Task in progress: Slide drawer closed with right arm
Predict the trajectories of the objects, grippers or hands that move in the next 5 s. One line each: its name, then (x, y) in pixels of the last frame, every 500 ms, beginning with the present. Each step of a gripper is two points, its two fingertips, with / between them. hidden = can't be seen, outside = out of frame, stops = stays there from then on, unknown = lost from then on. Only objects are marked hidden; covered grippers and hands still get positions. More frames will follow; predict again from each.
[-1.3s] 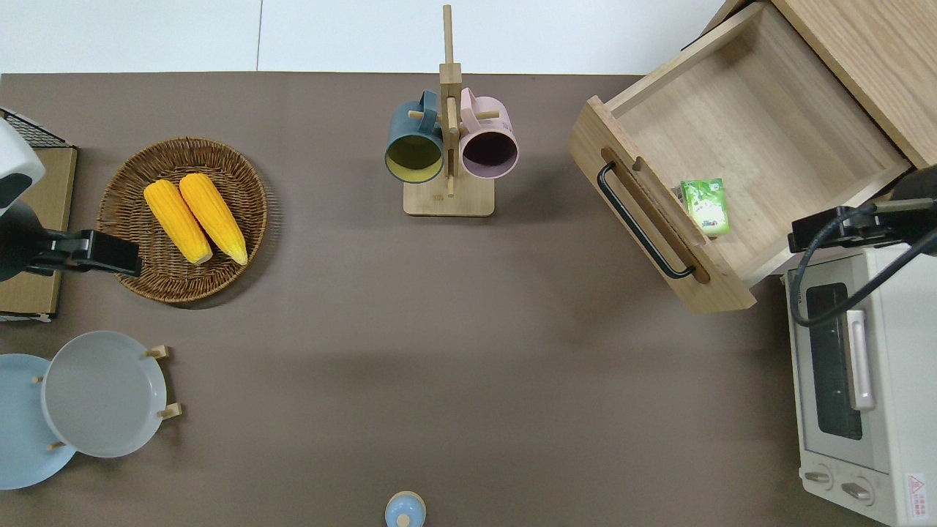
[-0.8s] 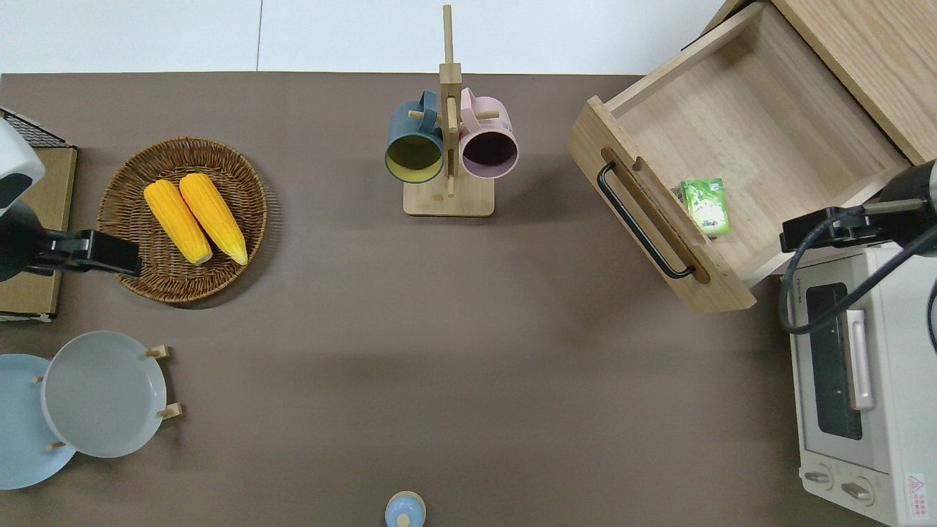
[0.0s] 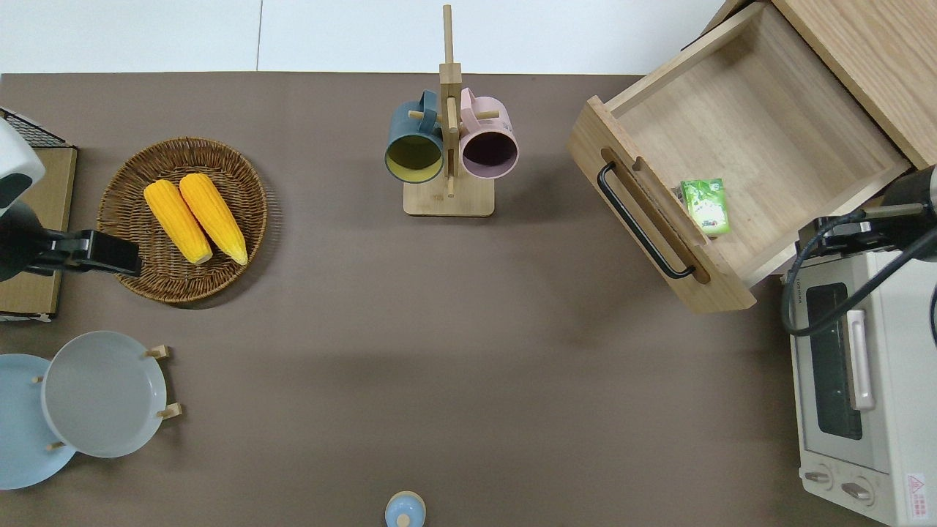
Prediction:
wooden drawer with black handle: (735, 158) (735, 158) (735, 158) (735, 158) (735, 158) (735, 158) (735, 158) (735, 158) (735, 158) (750, 147) (775, 129)
right gripper: (801, 231)/(801, 252) (810, 235)/(810, 256) (819, 238)/(820, 260) (661, 262)/(663, 284) (567, 261)/(576, 281) (560, 247)/(570, 265) (572, 236)/(583, 254) (593, 228)/(603, 245) (624, 211)/(634, 228) (650, 194)/(660, 212) (678, 175)/(689, 193)

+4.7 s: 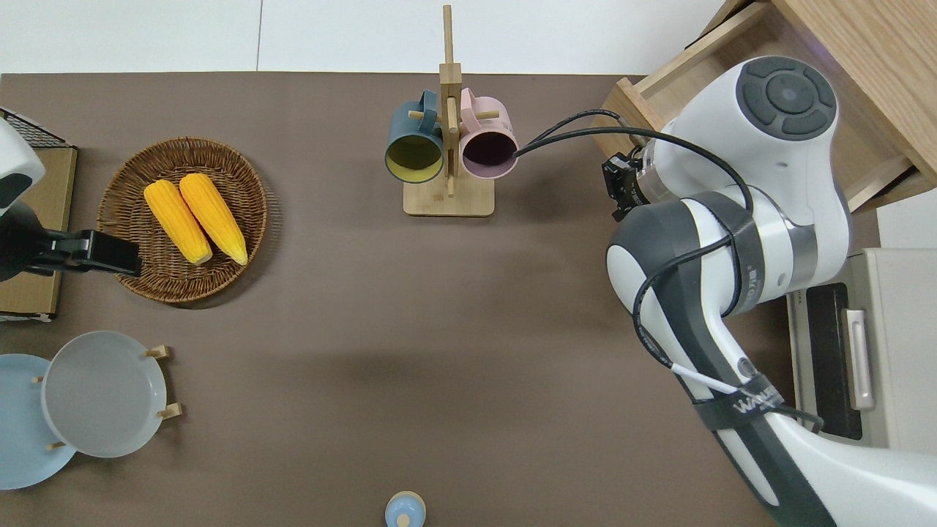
wooden drawer with black handle: (761, 139) (785, 121) (806, 106) (830, 89) (857, 69) (878, 53) (887, 47) stops
right gripper: (663, 186)/(674, 203) (689, 168)/(699, 186) (710, 154)/(720, 172) (738, 140)/(748, 157) (769, 124)/(779, 142) (792, 112)/(803, 130) (801, 109)/(811, 126) (787, 118)/(797, 136) (732, 158)/(741, 177) (694, 193)/(702, 214) (723, 208)/(730, 229)

